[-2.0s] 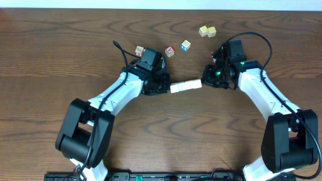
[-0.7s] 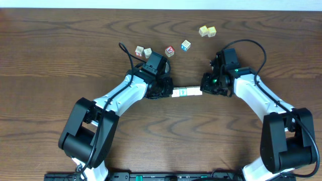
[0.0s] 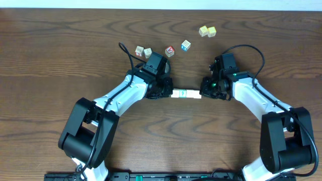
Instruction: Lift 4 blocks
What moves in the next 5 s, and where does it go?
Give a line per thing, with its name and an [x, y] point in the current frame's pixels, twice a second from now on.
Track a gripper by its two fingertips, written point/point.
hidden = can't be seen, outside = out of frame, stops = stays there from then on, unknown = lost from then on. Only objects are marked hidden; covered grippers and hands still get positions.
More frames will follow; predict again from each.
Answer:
robot's left gripper: [170, 92]/[171, 92] [170, 93]/[171, 93] [169, 93]/[170, 93] [169, 94]/[169, 94] [169, 96]/[169, 96] [169, 96]/[170, 96] [169, 95]/[170, 95] [169, 97]/[170, 96] [169, 97]/[170, 97] [168, 97]/[169, 97] [166, 97]/[167, 97]

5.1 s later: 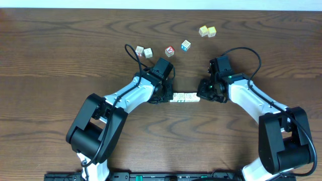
robot's left gripper: [165, 98]/[166, 98] [156, 92]/[157, 92] [104, 86]/[120, 79] [95, 91]/[113, 81] stops
robot's right gripper: [201, 94]/[201, 94] [208, 88]/[209, 88] [229, 83]/[250, 90] [235, 102]/[265, 111] [235, 103]/[265, 111] [235, 103]/[265, 111] [235, 103]/[265, 111] [235, 96]/[265, 103] [236, 103]/[266, 103] [231, 104]/[259, 102] [226, 103]/[253, 99]

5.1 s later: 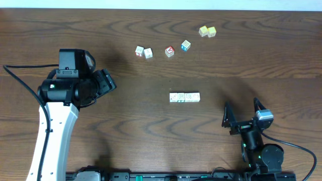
robot's left gripper: [95, 91]/[113, 81] [95, 91]/[113, 81] [95, 91]/[113, 81] [95, 91]/[113, 81] [90, 93]/[109, 83] [91, 101]/[111, 97] [90, 109]/[111, 108] [90, 111]/[112, 112] [90, 106]/[112, 109] [90, 103]/[112, 106] [91, 100]/[112, 103]

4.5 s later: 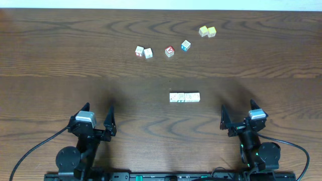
robot's left gripper: [90, 103]/[112, 106] [91, 100]/[112, 103] [91, 98]/[113, 101] [92, 98]/[114, 101] [90, 102]/[111, 103] [84, 104]/[105, 102] stops

